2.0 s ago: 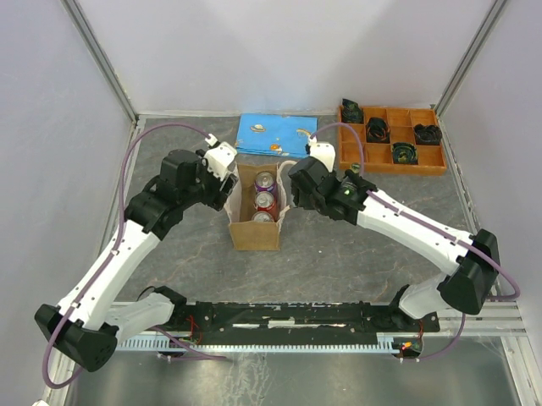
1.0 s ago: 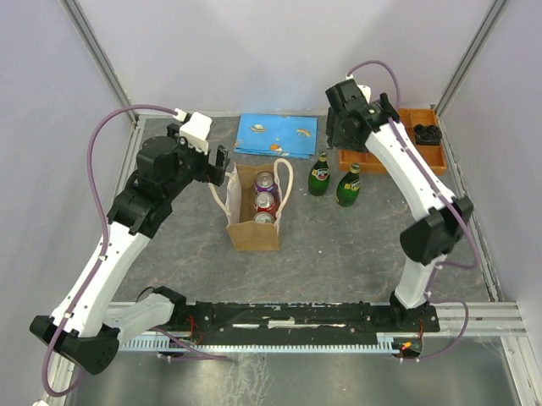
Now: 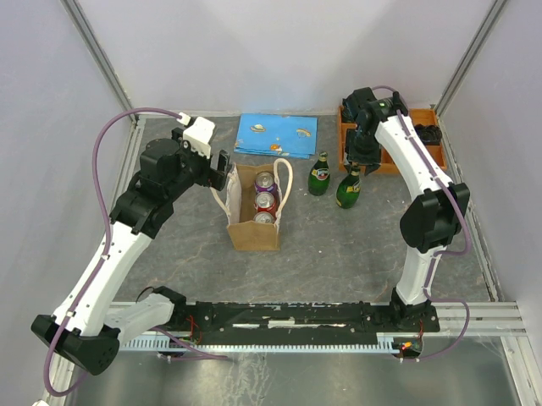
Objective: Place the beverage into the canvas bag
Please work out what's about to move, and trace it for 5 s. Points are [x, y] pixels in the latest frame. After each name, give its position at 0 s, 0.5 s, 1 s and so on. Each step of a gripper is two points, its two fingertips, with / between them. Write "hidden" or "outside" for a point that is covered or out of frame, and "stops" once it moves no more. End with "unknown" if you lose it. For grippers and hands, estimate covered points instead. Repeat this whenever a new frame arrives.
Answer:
green glass bottle: [349, 189] [349, 189] [350, 175] [349, 153] [347, 146] [355, 160] [331, 203] [310, 218] [305, 225] stops
robot's left gripper: [202, 150]/[230, 164] [203, 151]/[230, 165] [202, 152]/[231, 165] [200, 155]/[228, 165] [200, 157]/[228, 167] [203, 158]/[231, 169] [206, 160]/[233, 170] [206, 159]/[233, 170] [206, 159]/[233, 170] [208, 160]/[234, 170] [223, 149]/[246, 164]
robot's right gripper: [350, 172]/[365, 174] [352, 174]/[360, 175] [353, 154]/[362, 155] [354, 133]/[363, 135] [352, 123]/[362, 125] [359, 135]/[369, 136] [333, 184]/[343, 183] [305, 197]/[314, 195] [301, 213]/[310, 210] [300, 216]/[316, 212] [299, 194]/[326, 191]

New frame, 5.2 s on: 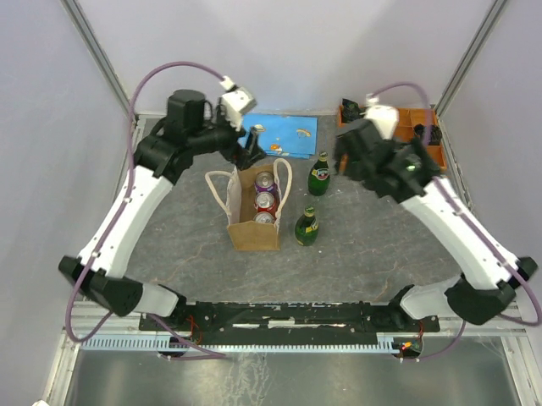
green glass bottle: [307, 228] [307, 228] [307, 228] [307, 228] [307, 228] [307, 228] [307, 228] [298, 192] [290, 156] [276, 137] [260, 129]
robot's left gripper: [249, 135]/[267, 155] [311, 210]/[308, 238] [318, 206]/[311, 233] [312, 197]/[308, 222] [313, 201]/[309, 221] [312, 206]/[309, 223] [313, 211]/[312, 218] [315, 204]/[314, 212] [305, 142]/[307, 150] [284, 112]/[288, 119] [267, 110]/[272, 117]
robot's right gripper: [338, 162]/[369, 167] [390, 194]/[423, 205] [390, 202]/[422, 215] [389, 203]/[420, 215] [388, 202]/[420, 215] [389, 202]/[420, 215] [388, 202]/[420, 215] [387, 202]/[419, 215] [386, 206]/[418, 218] [387, 209]/[417, 222] [385, 212]/[415, 225]

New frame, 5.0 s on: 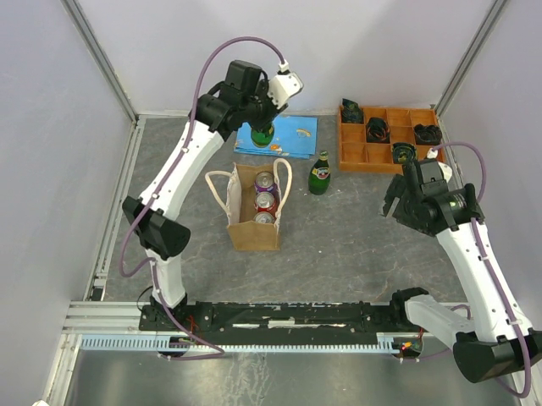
green glass bottle: [263, 130] [248, 151] [244, 174] [245, 182] [242, 183] [243, 191] [245, 196] stops
robot's left gripper: [268, 111]/[273, 118] [251, 113]/[257, 120] [245, 153]/[250, 160] [246, 158]/[252, 165] [239, 158]/[245, 164] [241, 168]/[246, 173] [241, 174]/[247, 178] [244, 175]/[250, 180] [242, 167]/[258, 181] [251, 84]/[272, 105] [317, 135]/[329, 155]
robot's right gripper: [385, 212]/[415, 225] [382, 211]/[412, 223] [380, 212]/[410, 223] [380, 209]/[410, 220] [379, 208]/[408, 219] [378, 208]/[408, 219] [378, 205]/[408, 216] [377, 204]/[407, 215] [376, 201]/[406, 211] [376, 200]/[407, 210] [390, 212]/[423, 223]

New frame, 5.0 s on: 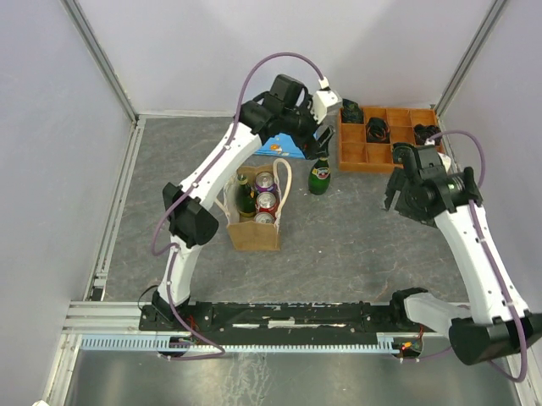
green glass bottle: [319, 176] [319, 176] [319, 176] [319, 176] [319, 176] [320, 177] [320, 178] [321, 180] [326, 159] [297, 145] [257, 170]
robot's left gripper: [315, 133]/[328, 153] [328, 138]/[340, 157] [310, 167]/[326, 183] [318, 150]/[336, 165] [325, 149]/[339, 160] [328, 153]/[337, 160] [330, 152]/[336, 157] [333, 154]/[339, 159] [336, 129]/[343, 135] [297, 103]/[305, 111] [258, 134]/[267, 141]
robot's right gripper: [388, 208]/[421, 220] [393, 222]/[426, 235] [394, 227]/[427, 239] [395, 230]/[428, 242] [395, 231]/[428, 243] [396, 234]/[429, 246] [398, 234]/[431, 247] [397, 233]/[431, 246] [390, 229]/[423, 242] [385, 229]/[416, 242] [379, 230]/[410, 241]

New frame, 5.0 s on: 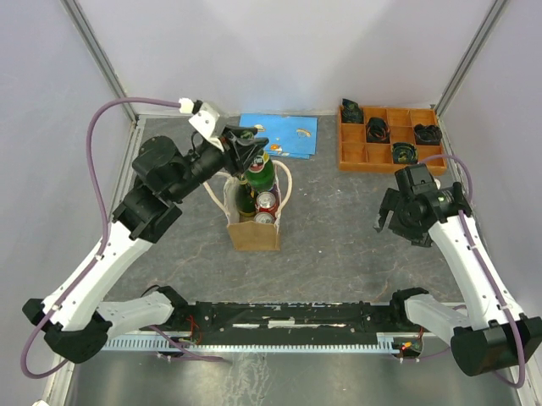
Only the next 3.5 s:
green glass bottle: [258, 167] [247, 198] [244, 201] [242, 206] [242, 211] [243, 215] stops
robot's left gripper: [259, 128]/[267, 136] [252, 162]/[260, 168] [238, 168]/[246, 172] [240, 178]/[248, 182] [242, 187]/[249, 190] [243, 192]/[250, 196] [247, 198]/[254, 203] [243, 189]/[262, 203]

